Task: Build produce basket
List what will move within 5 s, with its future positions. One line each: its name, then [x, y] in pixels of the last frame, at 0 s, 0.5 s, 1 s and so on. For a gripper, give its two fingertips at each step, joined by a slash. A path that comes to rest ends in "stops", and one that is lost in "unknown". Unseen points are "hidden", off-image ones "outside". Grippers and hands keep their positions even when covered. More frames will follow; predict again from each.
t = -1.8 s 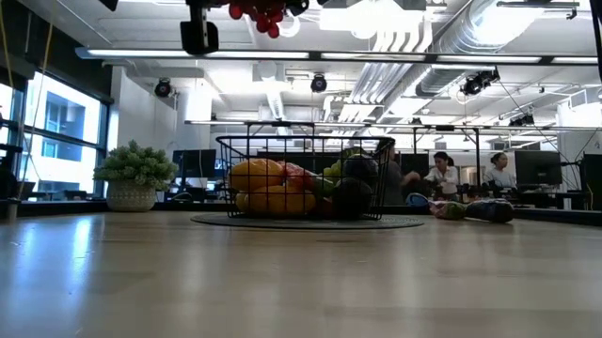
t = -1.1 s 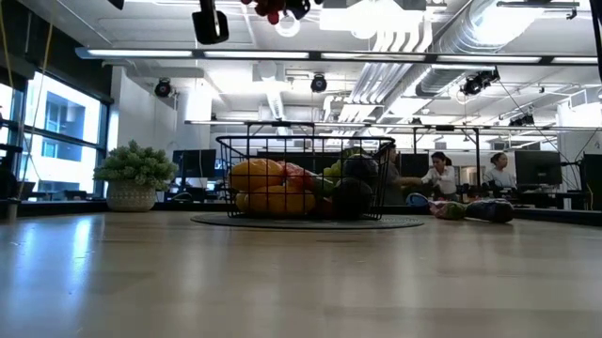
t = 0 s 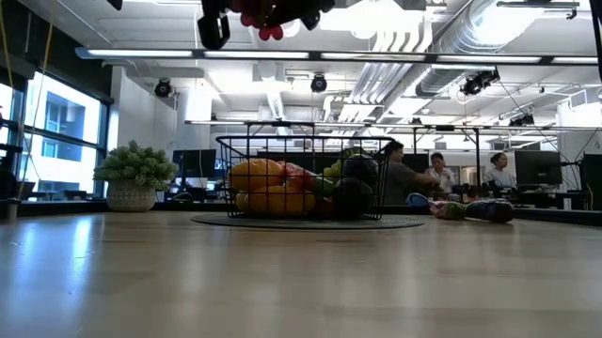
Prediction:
bunch of red grapes: [263, 6] [277, 38] [292, 71] [311, 96] [325, 127] [328, 149] [329, 161] stops
robot's left gripper: outside [272, 20]/outside [260, 64]/[265, 39] [252, 76]/[259, 57] [247, 85]/[254, 69] [243, 91]/[250, 78] [227, 98]/[232, 92] [223, 80]/[226, 76] [222, 80]/[225, 79] [216, 79]/[222, 82] [216, 79]/[222, 82]
robot's right gripper: [270, 23]/[270, 23] [280, 42]/[280, 42] [296, 60]/[296, 60] [327, 87]/[327, 87] [336, 116]/[336, 116] [339, 131]/[339, 131] [339, 127]/[348, 126] [344, 109]/[355, 110] [381, 101]/[393, 97] [420, 113]/[431, 107] [445, 135]/[459, 133]

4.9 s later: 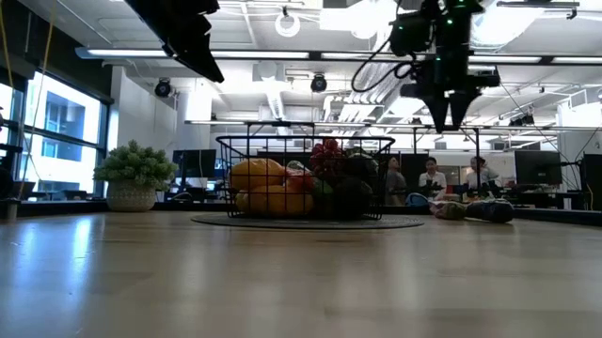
dark purple eggplant: [488, 210] [488, 210] [488, 210] [488, 210] [493, 208] [498, 206] [476, 172] [407, 119] [359, 119] [318, 134] [309, 157]
robot's right gripper: [439, 132]/[452, 130] [457, 148]/[473, 146] [463, 179]/[483, 177] [470, 201]/[492, 201] [483, 213]/[501, 214] [487, 209]/[497, 209] [469, 179]/[479, 179] [407, 119]/[415, 121] [329, 84]/[336, 89] [297, 123]/[305, 127] [292, 138]/[309, 147]

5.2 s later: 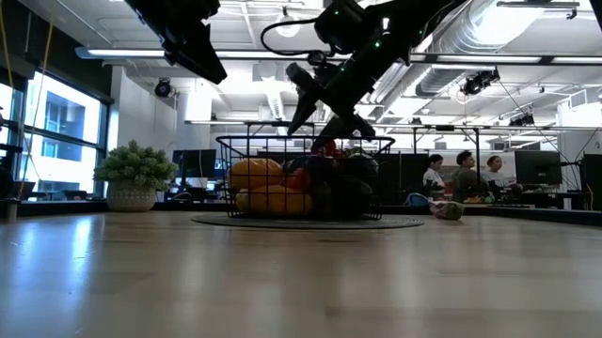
long red and green vegetable: [447, 210] [447, 210] [447, 210] [447, 210] [447, 210] [448, 210] [450, 210] [451, 209] [433, 175] [410, 131] [387, 88]
robot's left gripper: [220, 82]/[225, 79] [220, 81]/[226, 79] [236, 65]/[244, 60] [252, 67]/[263, 62] [252, 75]/[263, 71] [251, 75]/[263, 71] [251, 75]/[263, 71] [251, 75]/[263, 71] [258, 77]/[267, 69] [248, 93]/[261, 79] [258, 83]/[266, 59]
robot's right gripper: [290, 136]/[310, 149] [313, 104]/[332, 117] [343, 91]/[361, 103] [392, 112]/[412, 118] [428, 134]/[450, 136] [430, 172]/[451, 172] [429, 201]/[450, 200] [434, 215]/[451, 214] [437, 203]/[441, 203] [423, 153]/[426, 154] [387, 94]/[390, 96]

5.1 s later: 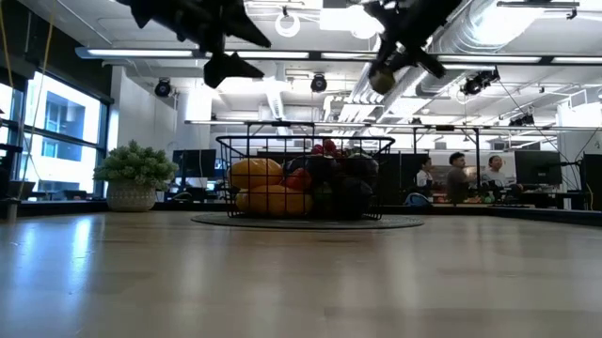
long red and green vegetable: [382, 79] [343, 45] [311, 20] [307, 23] [302, 27] [298, 33] [295, 49] [287, 71] [285, 102] [283, 133] [281, 164]
robot's left gripper: [262, 77]/[269, 52] [276, 44]/[274, 10] [286, 38]/[282, 6] [298, 41]/[295, 9] [303, 25]/[301, 5] [303, 20]/[302, 14] [300, 41]/[299, 37] [290, 72]/[290, 72] [293, 96]/[291, 99] [299, 109]/[298, 115] [297, 103]/[296, 116]
robot's right gripper: [373, 83]/[377, 85] [331, 14]/[333, 18] [297, 3]/[299, 7] [287, 5]/[289, 10] [288, 6]/[290, 12] [288, 8]/[291, 17] [291, 15]/[299, 35] [304, 16]/[313, 36] [311, 34]/[321, 50] [323, 51]/[333, 64] [333, 60]/[342, 73]

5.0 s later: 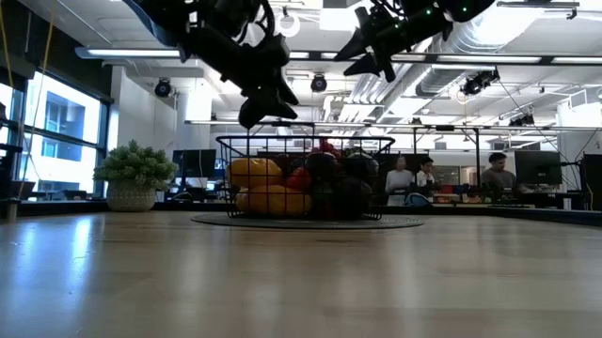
robot's left gripper: [297, 103]/[296, 116] [278, 60]/[285, 65] [251, 31]/[255, 21] [210, 64]/[211, 54] [183, 90]/[182, 77] [169, 115]/[166, 103] [166, 123]/[162, 110] stops
robot's right gripper: [333, 60]/[342, 73] [335, 61]/[343, 74] [322, 47]/[330, 64] [309, 29]/[317, 51] [306, 22]/[314, 47] outside/[345, 7] outside [447, 4]/[441, 29] [459, 40]/[451, 65] [461, 79]/[457, 101] [459, 99]/[459, 119]

